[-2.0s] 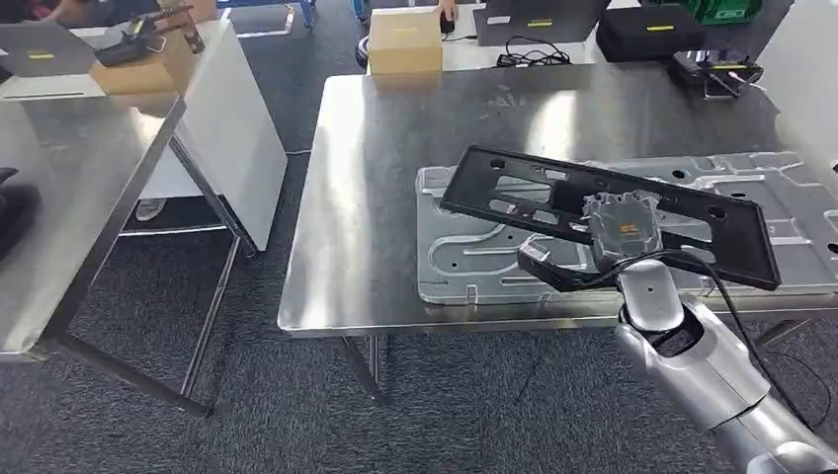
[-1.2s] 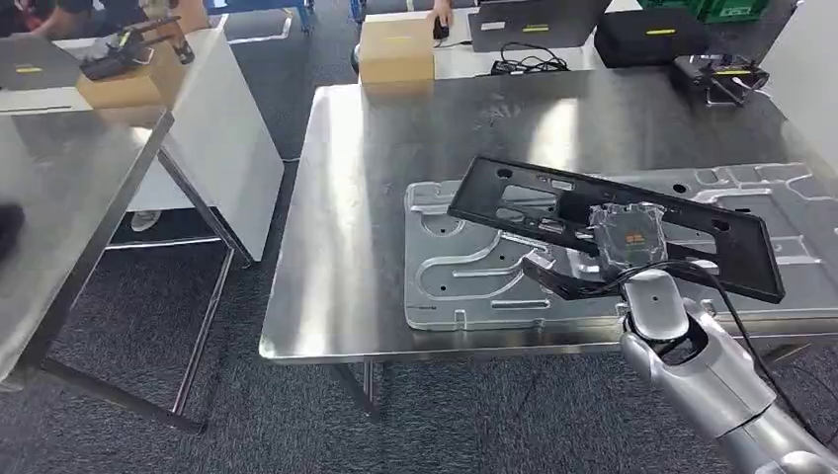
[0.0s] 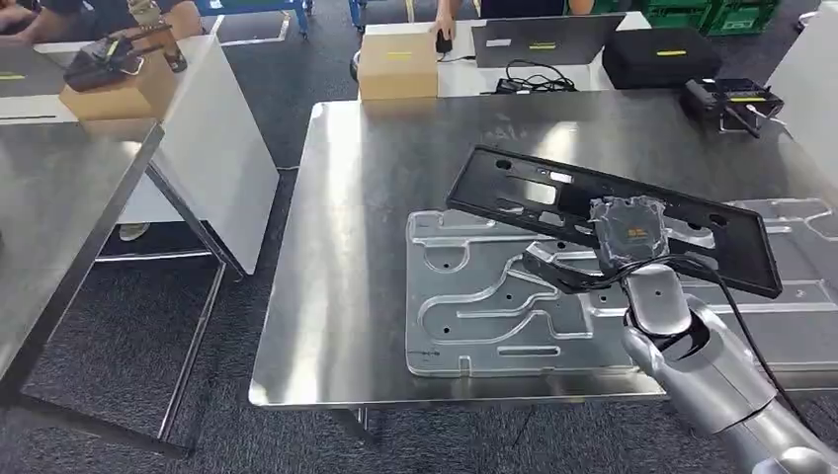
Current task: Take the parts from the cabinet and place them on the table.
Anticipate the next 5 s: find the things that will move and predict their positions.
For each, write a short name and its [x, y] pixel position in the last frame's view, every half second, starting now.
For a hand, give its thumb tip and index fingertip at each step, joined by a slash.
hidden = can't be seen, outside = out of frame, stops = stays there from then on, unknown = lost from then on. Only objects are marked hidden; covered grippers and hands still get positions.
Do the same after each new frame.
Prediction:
black plastic license plate holder: [613, 216] [608, 216] [602, 233] [597, 250] [594, 249] [591, 249] [591, 249] [606, 240] [611, 236] [608, 239] [598, 245]
five-fingered robot hand: [579, 224]/[596, 203] [575, 225]/[592, 204] [566, 230]/[590, 191] [558, 236]/[588, 177] [558, 236]/[588, 179] [558, 236]/[588, 181] [558, 236]/[588, 181] [591, 217]/[623, 160] [599, 208]/[627, 152] [591, 214]/[614, 166] [574, 230]/[592, 189]

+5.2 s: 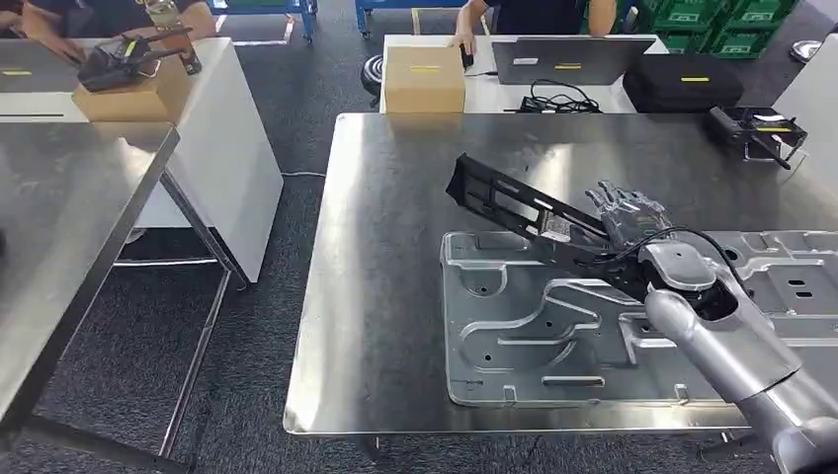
black plastic license plate holder: [596, 245] [608, 240] [619, 234] [609, 244] [604, 241] [610, 232] [619, 236] [576, 259] [576, 261] [563, 261] [543, 247]
five-fingered robot hand: [571, 233]/[588, 192] [591, 217]/[619, 168] [605, 208]/[635, 158] [588, 223]/[615, 175] [581, 228]/[608, 179] [600, 212]/[625, 162] [608, 196]/[635, 153] [602, 200]/[627, 161] [600, 204]/[622, 164] [594, 215]/[617, 170] [601, 216]/[623, 172]

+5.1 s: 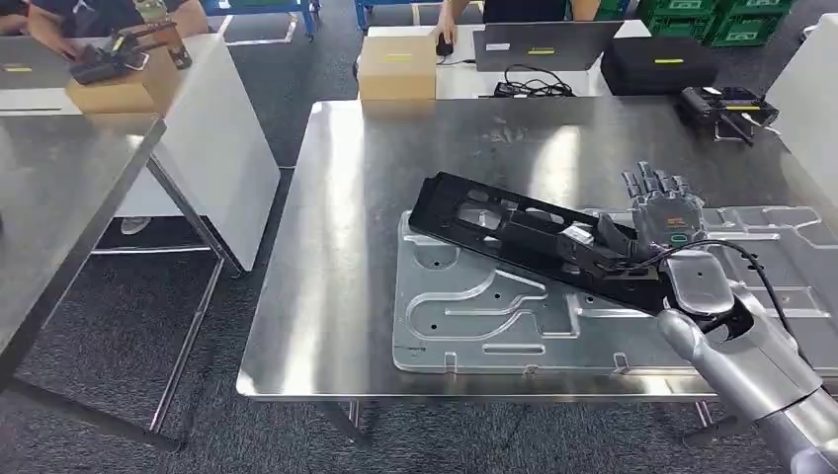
black plastic license plate holder: [540, 245] [522, 208] [508, 183] [515, 157] [519, 134] [497, 111] [484, 100] [463, 93] [404, 90] [344, 92] [271, 101]
five-fingered robot hand: [602, 216]/[625, 173] [604, 223]/[627, 181] [611, 230]/[636, 189] [638, 258]/[665, 221] outside outside outside outside outside outside outside

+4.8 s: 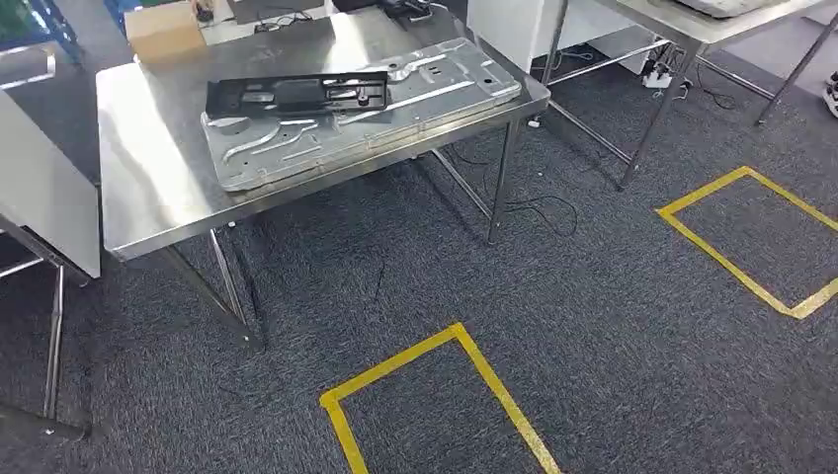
black plastic license plate holder: [299, 96] [229, 108] [154, 128] [78, 158] [33, 182] hidden hidden hidden hidden hidden hidden

